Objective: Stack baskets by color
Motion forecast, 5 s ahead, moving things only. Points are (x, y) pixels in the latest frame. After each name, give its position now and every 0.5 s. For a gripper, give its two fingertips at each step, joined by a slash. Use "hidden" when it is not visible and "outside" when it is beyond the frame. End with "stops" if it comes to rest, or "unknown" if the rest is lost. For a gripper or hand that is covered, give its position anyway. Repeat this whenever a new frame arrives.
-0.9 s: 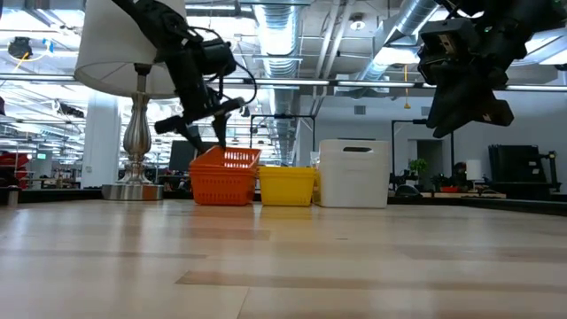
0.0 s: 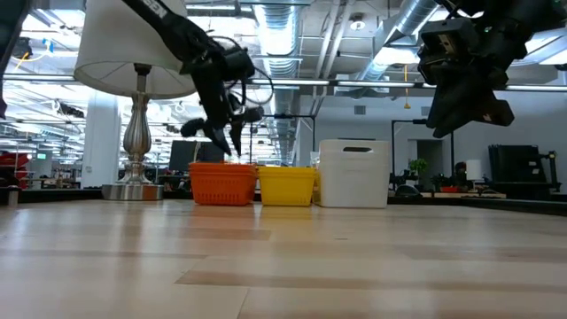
robot's left gripper: (233, 156)/(239, 154) (245, 127)/(248, 126) (250, 16)/(252, 12) outside (186, 54)/(186, 50) (166, 103)/(166, 100) (155, 94)/(155, 90) (148, 87)/(147, 84) (145, 97)/(145, 94) (145, 99)/(144, 96) (141, 96)/(140, 93)
robot's right gripper: (428, 124)/(435, 134) (427, 124)/(434, 134) (388, 36)/(387, 47) outside (469, 3)/(464, 15) (455, 42)/(451, 53) (453, 58)/(450, 66) (441, 67)/(437, 78) (455, 68)/(447, 79) (453, 73)/(446, 83) (453, 74)/(446, 84)

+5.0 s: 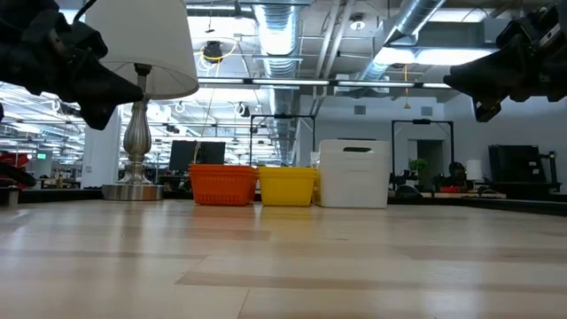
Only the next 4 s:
robot's left gripper: (141, 96)/(140, 93) (148, 63)/(146, 60) (147, 73)/(145, 70) stops

